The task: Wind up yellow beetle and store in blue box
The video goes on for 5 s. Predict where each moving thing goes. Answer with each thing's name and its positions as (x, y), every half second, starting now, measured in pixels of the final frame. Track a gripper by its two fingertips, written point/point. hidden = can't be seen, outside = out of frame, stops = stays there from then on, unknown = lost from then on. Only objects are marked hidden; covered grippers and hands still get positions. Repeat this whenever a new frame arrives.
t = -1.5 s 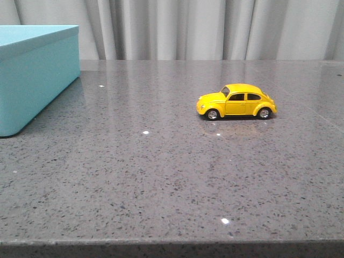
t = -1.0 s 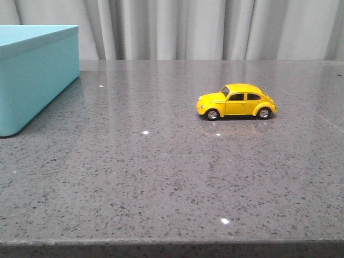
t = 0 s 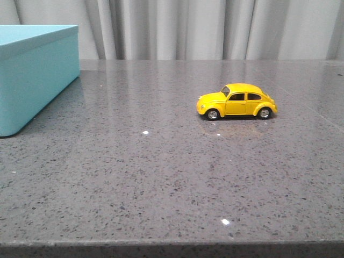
yellow toy beetle car: (236, 102) (236, 102) (236, 102) (236, 102) (236, 102) (236, 102) (236, 102) (236, 102) (236, 102) (260, 102) (305, 100)
robot's right gripper: outside outside outside outside outside (276, 23)/(315, 29) (219, 59)/(256, 64) (212, 78)/(248, 84) (210, 82)/(245, 87) (233, 89)/(269, 89) (287, 82)/(325, 79)

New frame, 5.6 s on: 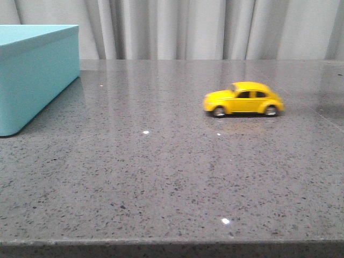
yellow toy beetle car: (243, 100) (190, 100) (136, 101) (82, 101) (82, 101) (82, 101) (82, 101) (82, 101) hidden hidden hidden
robot's left gripper: outside outside outside outside (59, 3)/(68, 17) (101, 63)/(102, 81) (104, 88)/(105, 106) (102, 91)/(103, 103) outside outside outside/(3, 51)

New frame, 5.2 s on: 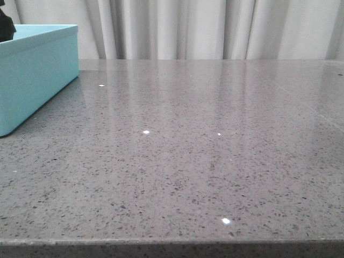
robot's left gripper: outside/(5, 68) outside/(8, 73) outside outside outside stops

